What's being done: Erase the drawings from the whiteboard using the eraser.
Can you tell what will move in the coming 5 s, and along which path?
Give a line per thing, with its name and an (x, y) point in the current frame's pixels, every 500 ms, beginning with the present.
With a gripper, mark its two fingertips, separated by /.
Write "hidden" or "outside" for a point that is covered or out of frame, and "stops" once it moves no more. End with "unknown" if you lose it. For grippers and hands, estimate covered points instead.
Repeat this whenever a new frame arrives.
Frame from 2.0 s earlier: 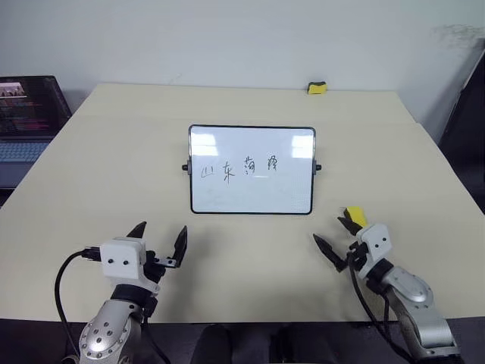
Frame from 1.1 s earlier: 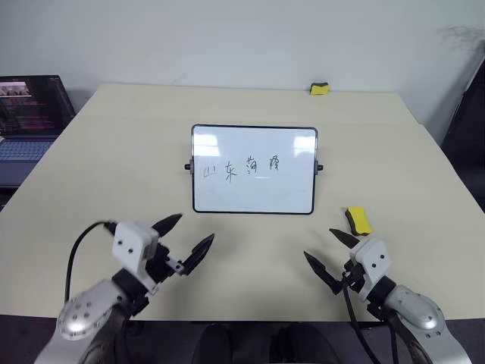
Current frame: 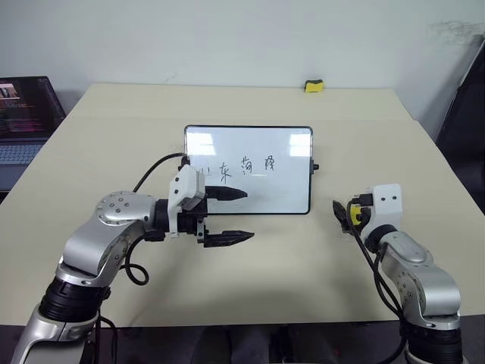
yellow and black eraser: (355, 220) (355, 220) (357, 218) (345, 210) (313, 169) (291, 152) (271, 173) (272, 177) (274, 172) (266, 190) (270, 188)
left gripper: (248, 195)/(255, 234) (250, 200)/(255, 240) (243, 201)/(251, 239) (214, 202)/(232, 231) (201, 194)/(222, 223) (199, 192)/(221, 221) (196, 187)/(219, 215) (185, 177)/(211, 201) (185, 178)/(211, 202) (180, 177)/(207, 200) (170, 177)/(199, 196)
right gripper: (333, 200)/(365, 196) (337, 210)/(364, 207) (345, 209)/(362, 206) (332, 202)/(349, 197) (297, 163)/(312, 155) (278, 148)/(291, 139) (261, 174)/(269, 162) (261, 178)/(269, 166) (264, 172)/(273, 160) (255, 192)/(262, 179) (255, 189)/(264, 176)

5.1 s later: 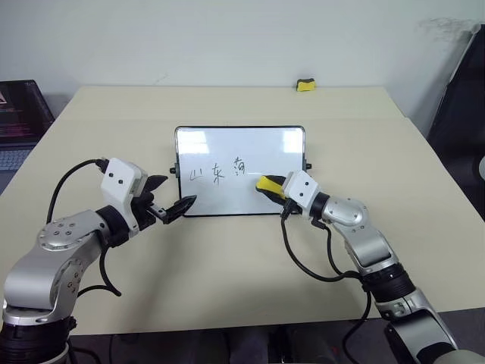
yellow and black eraser: (271, 187) (249, 141) (243, 193) (247, 158) (248, 178) (250, 173) (253, 159) (255, 157) (246, 161) (226, 162) (224, 180)
left gripper: (168, 177)/(197, 196) (173, 174)/(201, 192) (175, 176)/(203, 194) (175, 178)/(202, 195) (176, 181)/(202, 199) (176, 185)/(203, 203) (176, 188)/(202, 206) (175, 191)/(201, 208) (166, 187)/(194, 203) (162, 184)/(191, 199) (162, 185)/(190, 199)
right gripper: (255, 188)/(264, 175) (237, 141)/(246, 128) (234, 198)/(237, 184) (235, 160)/(242, 146) (238, 181)/(243, 167) (240, 175)/(246, 162) (243, 159)/(250, 147) (245, 158)/(252, 146) (234, 163)/(241, 150) (215, 165)/(220, 151) (216, 186)/(219, 172)

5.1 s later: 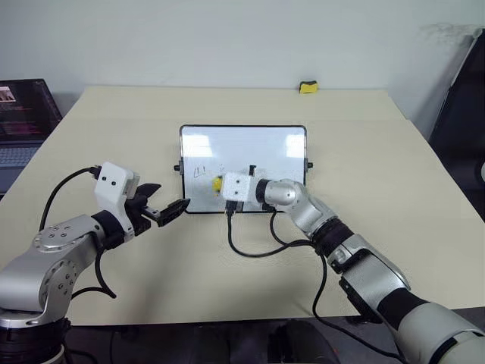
yellow and black eraser: (224, 184) (228, 182) (231, 184) (239, 177) (247, 199) (246, 203) (235, 187) (217, 171) (211, 177) (201, 184) (197, 182)
left gripper: (162, 185)/(190, 199) (163, 185)/(191, 199) (163, 187)/(192, 201) (162, 189)/(190, 202) (158, 189)/(187, 202) (155, 184)/(184, 198) (150, 182)/(181, 196) (149, 183)/(181, 196) (148, 189)/(179, 201) (147, 193)/(179, 203) (147, 193)/(179, 204)
right gripper: (216, 190)/(218, 177) (220, 187)/(222, 174) (223, 189)/(225, 176) (229, 181)/(234, 167) (233, 203)/(240, 189) (231, 207)/(238, 193) (222, 191)/(227, 176) (207, 176)/(211, 162) (203, 182)/(205, 169) (195, 190)/(196, 176) (191, 188)/(192, 174)

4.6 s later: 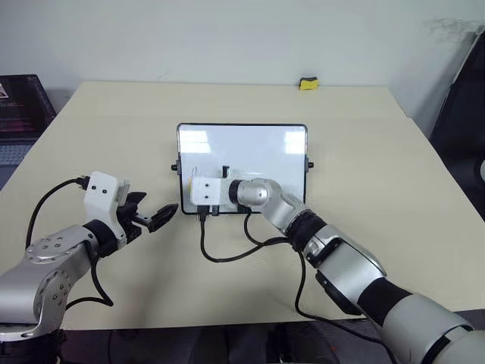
yellow and black eraser: (199, 186) (197, 181) (197, 171) (199, 175) (203, 184) (208, 175) (211, 173) (241, 174) (304, 191) (343, 210) (349, 214)
left gripper: (147, 193)/(179, 204) (147, 193)/(179, 204) (147, 193)/(179, 204) (147, 193)/(179, 204) (147, 193)/(179, 203) (148, 192)/(180, 202) (149, 193)/(180, 203) (165, 189)/(194, 204) (218, 186)/(234, 213) (262, 199)/(264, 235) (274, 205)/(274, 241)
right gripper: (192, 192)/(194, 178) (190, 187)/(192, 173) (190, 176)/(193, 162) (192, 180)/(195, 167) (196, 190)/(197, 177) (201, 180)/(203, 167) (204, 178)/(207, 164) (229, 177)/(236, 164) (290, 189)/(303, 180) (331, 203)/(347, 197) (337, 206)/(356, 199)

